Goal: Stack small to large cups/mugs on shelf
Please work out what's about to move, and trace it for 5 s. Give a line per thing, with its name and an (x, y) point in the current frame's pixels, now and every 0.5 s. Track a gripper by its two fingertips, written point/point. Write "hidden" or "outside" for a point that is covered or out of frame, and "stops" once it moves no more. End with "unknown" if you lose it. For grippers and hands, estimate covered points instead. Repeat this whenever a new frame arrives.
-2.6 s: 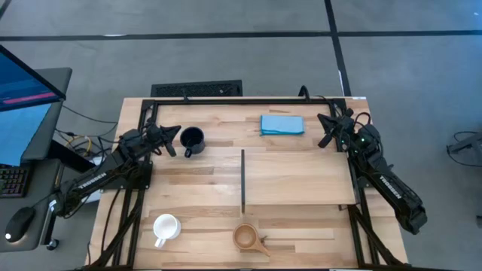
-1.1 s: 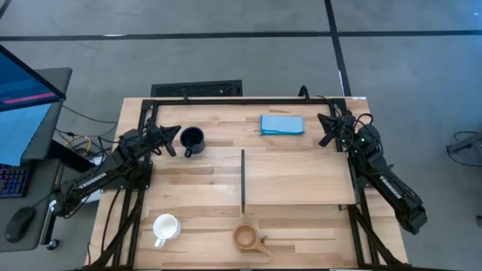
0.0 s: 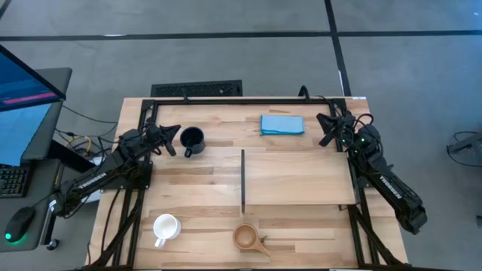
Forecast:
robot's right gripper: (317, 116)/(319, 114) (316, 116)/(319, 113) (316, 116)/(319, 113) (323, 113)/(325, 109) (328, 120)/(329, 115) (338, 118)/(340, 112) (331, 114)/(332, 109) (336, 122)/(337, 115) (331, 127)/(331, 120) (308, 128)/(307, 122) (300, 164)/(297, 157)

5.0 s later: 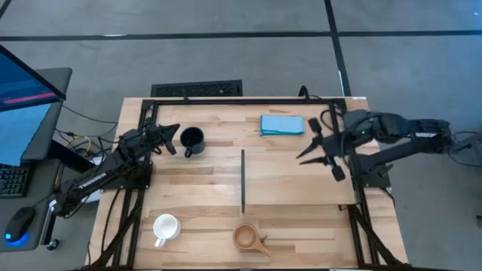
robot's right gripper: (300, 164)/(297, 157) (288, 177)/(285, 171) (285, 180)/(281, 174) (285, 181)/(280, 171) (285, 183)/(279, 169) (285, 183)/(279, 169) (285, 183)/(278, 169) (280, 172)/(276, 157) (280, 174)/(276, 159) (270, 199)/(264, 184) (264, 223)/(259, 210)

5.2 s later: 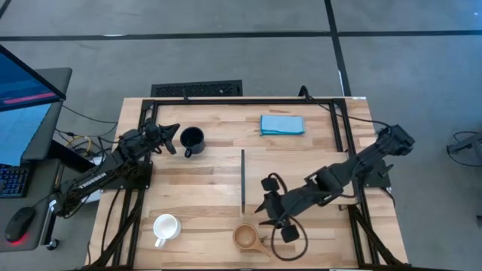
robot's right gripper: (261, 225)/(257, 212) (256, 230)/(252, 219) (254, 233)/(252, 222) (245, 239)/(244, 228) (243, 237)/(243, 226) (246, 237)/(246, 226) (254, 245)/(253, 235) (254, 250)/(253, 242) (260, 258)/(260, 250) (261, 261)/(262, 253) (260, 265)/(263, 252)

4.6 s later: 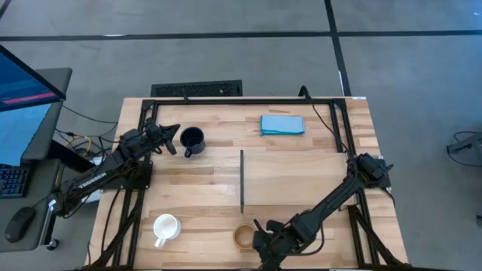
wooden cup with handle: (249, 239) (249, 239) (249, 239) (249, 239) (249, 239) (249, 239) (248, 238) (248, 236) (252, 229) (254, 226) (269, 210)
robot's right gripper: (261, 262)/(262, 253) (257, 266)/(261, 253) (254, 263)/(259, 250) (262, 254)/(268, 242) (262, 254)/(268, 242) (260, 256)/(266, 244) (262, 254)/(265, 249) (263, 252)/(265, 247) (270, 242)/(272, 236) (271, 239)/(274, 234) (279, 234)/(283, 230)

